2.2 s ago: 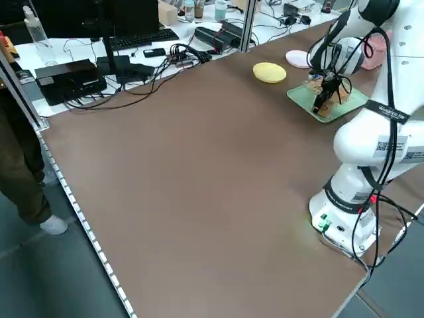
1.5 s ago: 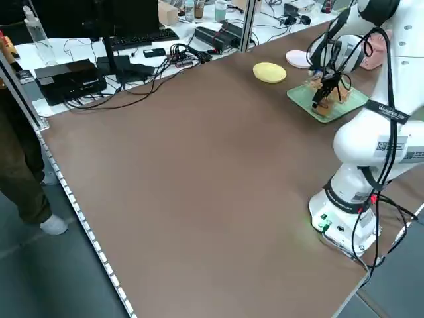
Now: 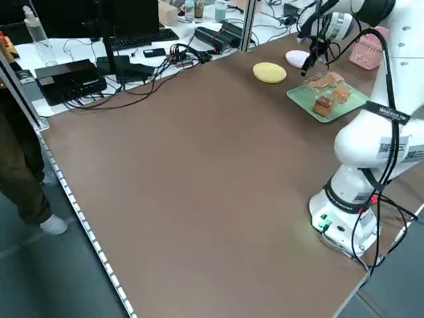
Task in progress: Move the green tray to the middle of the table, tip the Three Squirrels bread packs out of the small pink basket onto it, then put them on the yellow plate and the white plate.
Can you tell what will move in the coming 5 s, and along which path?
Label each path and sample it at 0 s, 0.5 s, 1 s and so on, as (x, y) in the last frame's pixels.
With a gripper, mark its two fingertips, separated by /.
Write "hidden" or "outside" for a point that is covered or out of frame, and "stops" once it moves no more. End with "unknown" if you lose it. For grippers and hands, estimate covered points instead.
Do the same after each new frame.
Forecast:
wrapped bread pack: (319, 83) (319, 83) (319, 83) (319, 84) (319, 84) (315, 86) (304, 89) (299, 93) stops
wrapped bread pack: (341, 93) (341, 93) (341, 93) (341, 93) (341, 93) (339, 93) (334, 92) stops
wrapped bread pack: (333, 79) (333, 79) (333, 79) (333, 79) (333, 79) (331, 79) (325, 79) stops
robot's left gripper: (311, 67)/(303, 76) (316, 67)/(309, 76) (318, 74)/(311, 82) (321, 77)/(314, 85) (319, 81)/(313, 89) (314, 82)/(309, 87) (301, 86)/(296, 90) (301, 91)/(295, 95) (300, 94)/(294, 98) (298, 93)/(291, 97) (304, 83)/(295, 88)

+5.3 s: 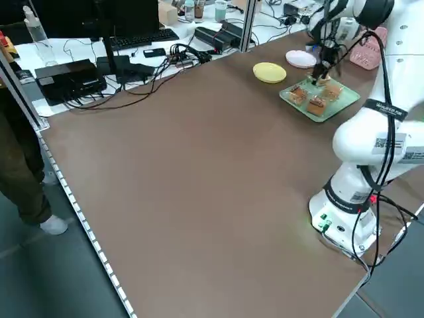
robot's left gripper: (322, 80)/(313, 86) (339, 92)/(330, 97) (336, 94)/(327, 99) (331, 95)/(323, 99) (332, 97)/(323, 100) (332, 93)/(324, 96) (336, 91)/(328, 95) (337, 91)/(329, 95) (332, 78)/(325, 82) (308, 55)/(300, 59) (281, 27)/(269, 31)

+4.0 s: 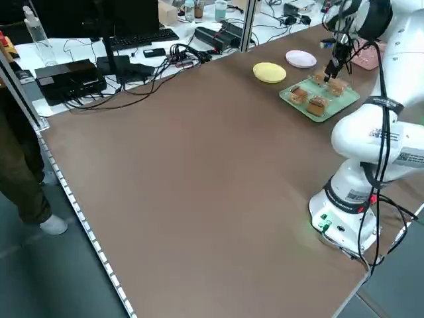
robot's left gripper: (332, 78)/(325, 82) (308, 55)/(300, 59) (281, 27)/(269, 31) (268, 8)/(252, 13) (269, 29)/(252, 35) (282, 56)/(267, 63) (299, 70)/(289, 78) (300, 75)/(291, 83) (302, 83)/(293, 91) (299, 84)/(291, 92) (300, 88)/(291, 95)
robot's right gripper: outside outside outside (372, 4)/(365, 7) (354, 35)/(345, 38) (345, 60)/(335, 63) (344, 71)/(335, 76) (344, 75)/(335, 80) (342, 82)/(333, 87) (341, 86)/(332, 90) (340, 87)/(332, 90)

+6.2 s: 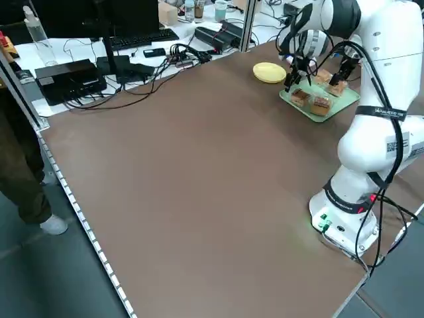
wrapped bread pack: (300, 98) (301, 98) (302, 99) (302, 99) (302, 99) (303, 99) (300, 97) (295, 94) (290, 91) (287, 75) (283, 68)
wrapped bread pack: (337, 87) hidden hidden hidden hidden hidden hidden hidden hidden (302, 56) (302, 56)
robot's left gripper: (296, 85)/(287, 92) (299, 89)/(290, 96) (302, 88)/(293, 95) (304, 85)/(293, 92) (307, 86)/(294, 91) (308, 90)/(294, 94) (308, 94)/(294, 99) (304, 95)/(294, 99) (293, 90)/(287, 92) (288, 71)/(283, 74) (273, 61)/(269, 65)
robot's right gripper: (337, 87)/(333, 89) (340, 74)/(336, 76) (340, 51)/(337, 51) (329, 32)/(326, 33) (311, 38)/(308, 39) (304, 50)/(302, 51) (304, 54)/(301, 55) (307, 50)/(298, 52) (312, 43)/(302, 45) (327, 48)/(316, 50) (330, 59)/(319, 62)

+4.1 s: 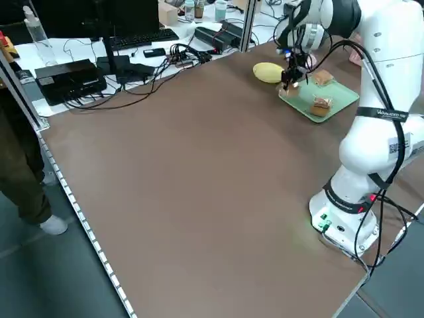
wrapped bread pack: (290, 90) (287, 72) (282, 67) (278, 63) (274, 59) (273, 60) (272, 60) stops
robot's left gripper: (292, 87)/(285, 89) (287, 68)/(281, 71) (270, 59)/(267, 64) (274, 54)/(271, 59) (274, 54)/(272, 59) (275, 52)/(272, 59) (272, 53)/(269, 59) (276, 57)/(273, 64) (276, 57)/(272, 64) (276, 57)/(272, 66) (274, 49)/(269, 61)
robot's right gripper: (315, 43)/(305, 45) (329, 51)/(318, 53) (329, 62)/(318, 64) (330, 69)/(319, 72) (327, 74)/(316, 77) (326, 75)/(316, 79) (323, 76)/(317, 78) (323, 65)/(317, 67) (320, 44)/(313, 45) (312, 40)/(306, 41) (309, 40)/(304, 41)

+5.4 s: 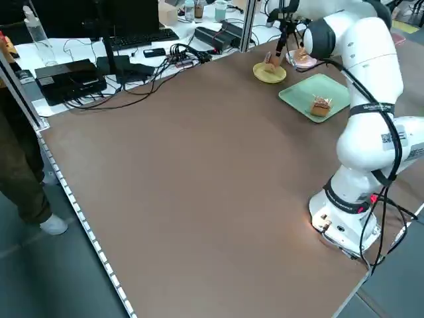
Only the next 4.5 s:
wrapped bread pack: (321, 107) (321, 107) (321, 107) (321, 107) (320, 107) (320, 107) (318, 105) (314, 100) (307, 90) (294, 74)
robot's left gripper: (283, 46)/(278, 56) (301, 60)/(295, 68) (312, 75)/(308, 85) (322, 87)/(320, 99) (324, 94)/(322, 105) (327, 100)/(325, 112) (324, 101)/(323, 110) (321, 100)/(320, 104) (312, 83)/(311, 86) (296, 70)/(295, 73)
robot's right gripper: (307, 44)/(302, 45) (307, 45)/(301, 45) (309, 45)/(299, 46) (310, 39)/(300, 40) (326, 21)/(315, 24) outside outside outside stops

